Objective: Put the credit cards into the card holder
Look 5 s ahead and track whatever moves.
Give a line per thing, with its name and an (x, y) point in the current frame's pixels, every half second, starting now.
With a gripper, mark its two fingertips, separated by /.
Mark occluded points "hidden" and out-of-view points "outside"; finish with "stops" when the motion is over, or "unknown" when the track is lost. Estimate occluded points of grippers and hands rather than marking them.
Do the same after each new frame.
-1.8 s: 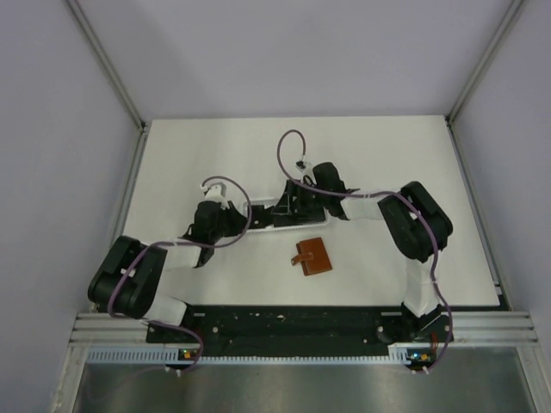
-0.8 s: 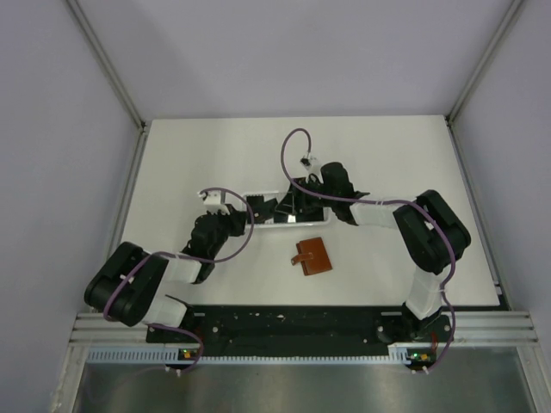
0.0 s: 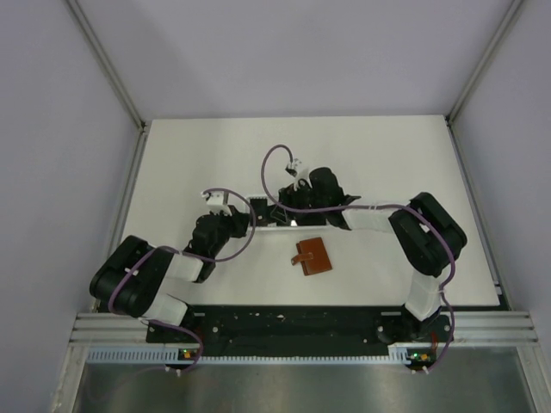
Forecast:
white plastic tray: (289, 212) (291, 214) (293, 218) (294, 219) (295, 220) (297, 222) (295, 217) stops
black credit card: (284, 216) (285, 218) (287, 223) (288, 225) (288, 227) (290, 226) (296, 222) (301, 221) (302, 221) (301, 210) (292, 197)
black credit card: (312, 219) (313, 221) (316, 225) (317, 226) (319, 228) (319, 229) (318, 224) stops
robot's left gripper: (248, 214)/(250, 214) (248, 215)/(251, 215) (251, 216)/(253, 216) (251, 216)/(254, 216) (252, 217)/(255, 217) (253, 218)/(255, 218) (252, 213)/(254, 213) (249, 214)/(252, 214) (249, 215)/(252, 215) (241, 206)/(256, 205) (255, 190)/(267, 190)
robot's right gripper: (273, 213)/(285, 205) (274, 218)/(285, 209) (275, 228)/(282, 220) (275, 232)/(283, 223) (274, 238)/(282, 230) (277, 232)/(280, 229) (285, 214)/(285, 214) (287, 219)/(289, 218) (291, 218)/(291, 218) (289, 199)/(289, 199) (282, 182)/(282, 182)

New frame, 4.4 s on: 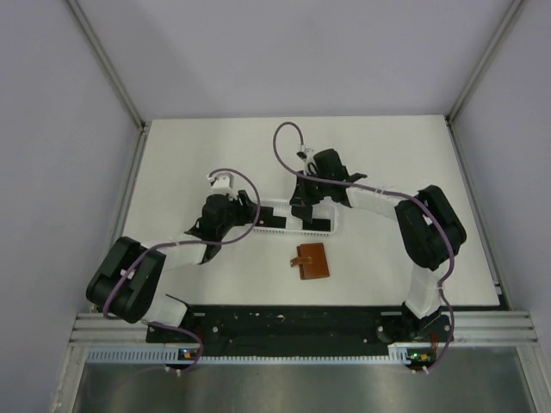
black credit card: (302, 212) (292, 198) (291, 189) (291, 187) (293, 192) (291, 195) (288, 197) (288, 197) (285, 199) (282, 203) (283, 205)
robot's left gripper: (242, 206)/(257, 205) (251, 189)/(264, 190) (267, 193)/(278, 193) (280, 190)/(287, 189) (286, 191)/(288, 191) (287, 192)/(287, 192) (285, 197)/(285, 197) stops
robot's right gripper: (291, 203)/(291, 203) (283, 184)/(283, 184) (281, 170)/(281, 170) (283, 172)/(283, 172) (282, 176)/(282, 176) (287, 176)/(288, 179) (293, 189)/(297, 189) (292, 196)/(293, 196) (290, 200)/(290, 200) (287, 201)/(287, 201) (287, 205)/(289, 206)

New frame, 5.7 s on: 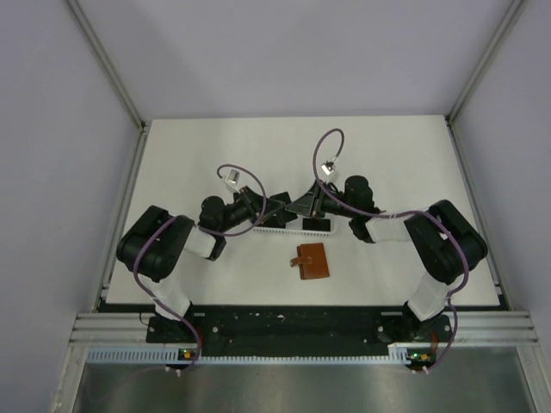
black credit card: (283, 208) (283, 210) (283, 210) (284, 210) (284, 210) (285, 208) (289, 207) (303, 199) (308, 197) (304, 199) (295, 196)
black credit card: hidden hidden hidden hidden hidden (283, 209) (282, 209) (277, 207) (277, 211) (282, 220) (282, 220)
robot's left gripper: (284, 204)/(285, 203) (284, 205)/(285, 204) (284, 206)/(285, 204) (284, 206)/(285, 204) (283, 206)/(284, 204) (282, 205)/(283, 204) (282, 204)/(282, 204) (276, 202)/(276, 202) (266, 197)/(274, 194) (268, 199)/(276, 196) (283, 198)/(286, 197)
robot's right gripper: (286, 208)/(288, 209) (287, 209)/(289, 210) (288, 211)/(290, 212) (291, 210)/(292, 211) (292, 209)/(292, 209) (294, 207)/(295, 207) (298, 206)/(298, 206) (311, 200)/(311, 200) (321, 196)/(321, 196) (310, 199)/(310, 199) (304, 196)/(304, 196)

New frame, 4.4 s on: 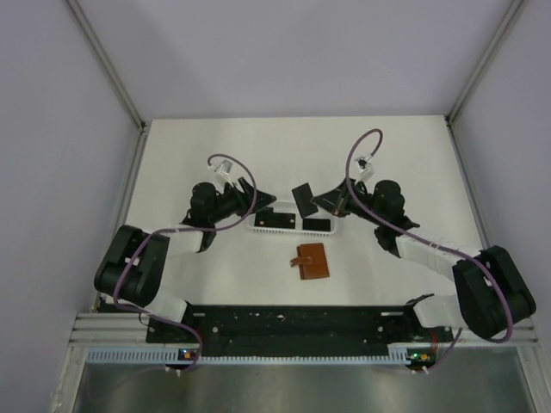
black credit card: (305, 200) (296, 197) (296, 198) (301, 199) (304, 203) (306, 205) (318, 208) (326, 232) (334, 253) (334, 258) (333, 259)
robot's left gripper: (266, 200)/(275, 197) (280, 196)/(283, 195) (294, 203)/(294, 203) (298, 204)/(298, 204) (302, 208)/(302, 208) (303, 212)/(303, 212) (273, 183)/(284, 187) (270, 222)/(275, 223) (277, 248)/(279, 249) (286, 275)/(286, 275) (294, 275)/(294, 275)
robot's right gripper: (313, 199)/(313, 199) (304, 196)/(304, 196) (304, 198)/(304, 198) (305, 204)/(307, 203) (305, 207)/(307, 206) (307, 204)/(307, 204) (319, 204)/(319, 204) (323, 229)/(323, 229) (334, 250)/(334, 250) (335, 258)/(335, 258) (333, 255)/(333, 255)

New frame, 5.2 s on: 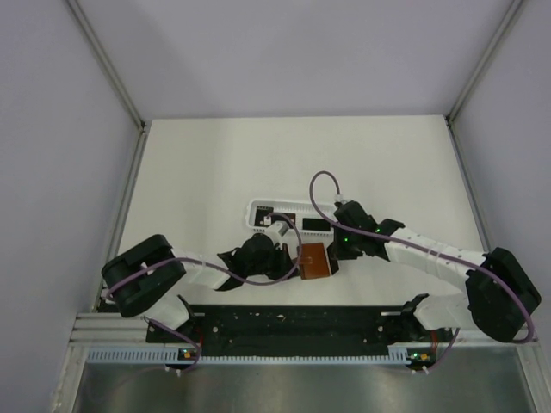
brown leather card holder: (313, 261) (311, 259) (307, 260) (303, 263) (298, 262) (293, 259) (290, 257) (296, 257) (312, 269) (316, 279) (316, 278)
black credit card: (332, 258) (327, 257) (323, 257) (320, 259) (315, 259) (308, 259) (303, 259) (306, 257) (307, 256) (315, 266) (334, 272)
robot's left gripper: (299, 272)/(299, 272) (301, 271)/(301, 271) (298, 273)/(298, 273) (292, 270)/(292, 270) (292, 270)/(292, 270) (286, 269)/(286, 269) (290, 268)/(290, 268) (299, 266)/(299, 266) (310, 270)/(310, 270) (274, 263)/(274, 263) (281, 259)/(281, 259)
robot's right gripper: (332, 256)/(332, 256) (327, 255)/(327, 255) (323, 256)/(323, 256) (319, 257)/(319, 257) (316, 257)/(316, 257) (310, 261)/(310, 261) (300, 257)/(300, 257) (303, 254)/(303, 254) (306, 246)/(306, 246) (309, 253)/(309, 253) (335, 272)/(335, 272)

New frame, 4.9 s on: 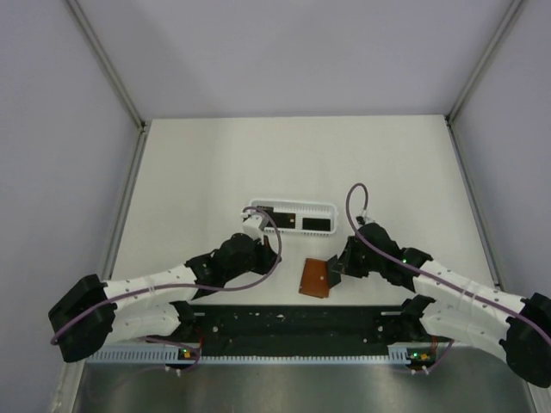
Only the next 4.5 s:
black credit card: (333, 271) (340, 275) (343, 277) (338, 277) (335, 275) (333, 270) (329, 269) (322, 270) (319, 269) (316, 268)
robot's left gripper: (280, 258)/(280, 258) (288, 266)/(288, 266) (291, 269)/(291, 269) (297, 273)/(297, 273) (303, 277)/(303, 277) (303, 278)/(303, 278) (303, 279)/(303, 279) (303, 279)/(303, 279) (305, 279)/(305, 279) (290, 267)/(290, 267)
robot's right gripper: (332, 268)/(332, 268) (340, 272)/(340, 272) (343, 273)/(343, 273) (336, 275)/(336, 275) (334, 273)/(334, 273) (333, 267)/(333, 267) (326, 265)/(326, 265) (317, 268)/(317, 268) (307, 266)/(307, 266) (308, 269)/(308, 269)

